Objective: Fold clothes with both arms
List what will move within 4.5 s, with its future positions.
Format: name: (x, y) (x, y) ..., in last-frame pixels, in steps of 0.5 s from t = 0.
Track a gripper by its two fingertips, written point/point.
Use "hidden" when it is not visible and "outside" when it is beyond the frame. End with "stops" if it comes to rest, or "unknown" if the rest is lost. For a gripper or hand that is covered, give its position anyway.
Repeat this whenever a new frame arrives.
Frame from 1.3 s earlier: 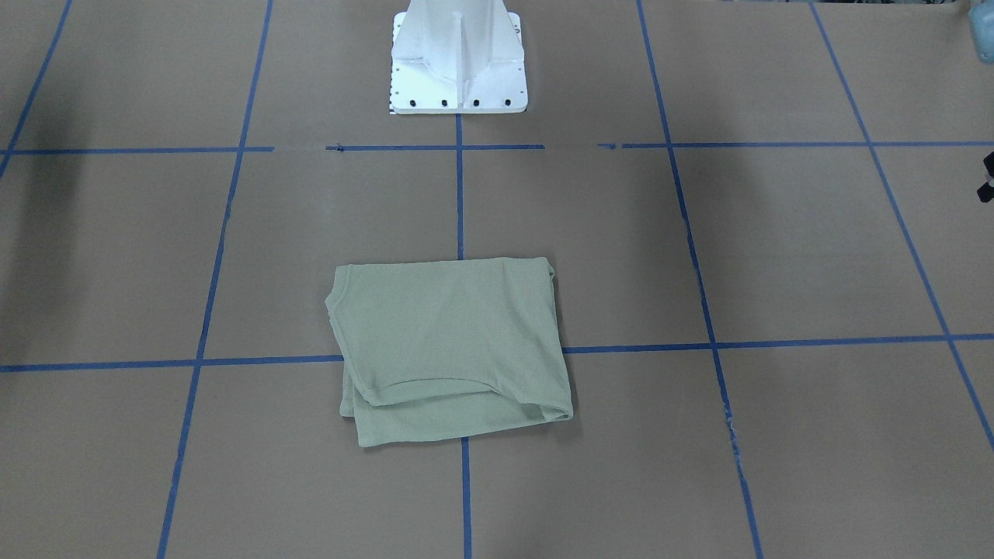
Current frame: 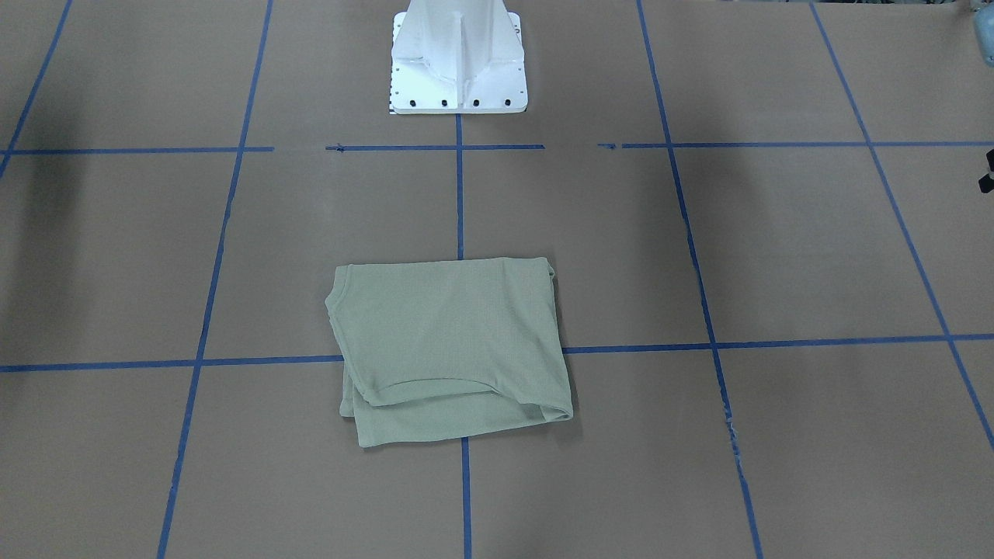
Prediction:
robot's left gripper: outside/(982, 190) outside outside outside outside outside stops

